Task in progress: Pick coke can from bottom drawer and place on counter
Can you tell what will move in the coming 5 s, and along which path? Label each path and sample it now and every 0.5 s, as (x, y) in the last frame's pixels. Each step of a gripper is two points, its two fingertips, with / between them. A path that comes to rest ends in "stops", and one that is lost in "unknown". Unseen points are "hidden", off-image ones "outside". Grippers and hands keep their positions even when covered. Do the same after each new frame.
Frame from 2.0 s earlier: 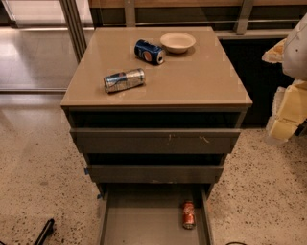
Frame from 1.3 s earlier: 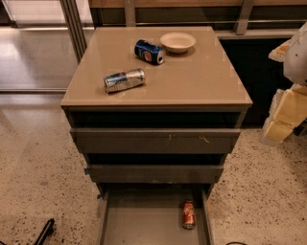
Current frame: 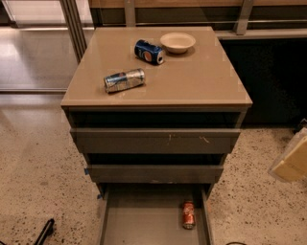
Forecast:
robot gripper with yellow fingers: (275, 177)/(271, 170) (255, 172)/(260, 167) (234, 163)/(243, 160) (233, 161)/(242, 159) (233, 162)/(241, 161) (214, 178)/(223, 176) (209, 184)/(218, 182) (208, 185)/(218, 183) (200, 189)/(210, 187) (188, 196)/(200, 194) (184, 198)/(196, 196)

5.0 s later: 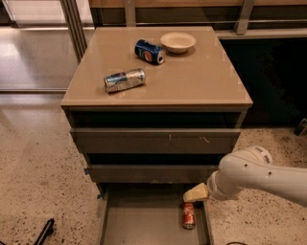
robot gripper with yellow fingers: (184, 198)/(196, 196) (188, 202)/(199, 200) (185, 203)/(197, 202) (179, 201)/(193, 202) (177, 202)/(192, 203) (178, 204)/(193, 205) (179, 205)/(195, 207) (179, 206)/(196, 208) (179, 206)/(197, 210) (178, 206)/(198, 212) (172, 205)/(200, 217)

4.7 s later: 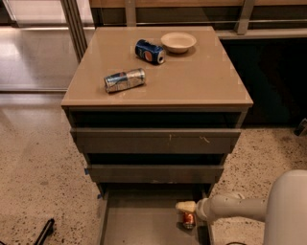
robot gripper with yellow fingers: (176, 206)/(199, 214) (170, 205)/(200, 218) (167, 205)/(201, 220) (167, 205)/(200, 221) (169, 208)/(201, 222) (170, 211)/(202, 224) (174, 215)/(199, 224) (178, 219)/(195, 223) (179, 219)/(196, 223) (180, 218)/(197, 222) (184, 218)/(201, 222)

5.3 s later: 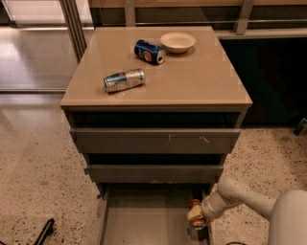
red coke can: (197, 214) (197, 215) (198, 216) (198, 214) (195, 207) (194, 196) (193, 189) (192, 180) (191, 176) (192, 160) (195, 129)
robot gripper with yellow fingers: (188, 218)/(205, 222) (190, 219)/(206, 221) (191, 221)/(207, 221) (192, 220)/(206, 218) (189, 216)/(203, 212) (188, 208)/(202, 202) (186, 203)/(201, 196) (185, 197)/(200, 189) (184, 193)/(200, 184) (184, 179)/(200, 169) (187, 151)/(203, 139)

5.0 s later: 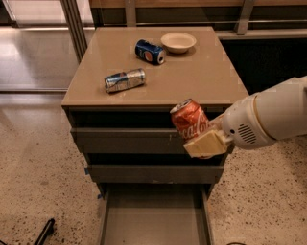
red coke can: (195, 129) (195, 89) (191, 63) (190, 67) (188, 63) (185, 59) (181, 62) (177, 68) (176, 70) stops
robot gripper with yellow fingers: (187, 151)/(203, 139) (185, 112)/(203, 97) (180, 83)/(200, 71) (177, 88)/(197, 76) (175, 82)/(195, 71) (173, 75)/(192, 65) (169, 77)/(189, 67) (167, 82)/(185, 73) (166, 83)/(184, 74) stops

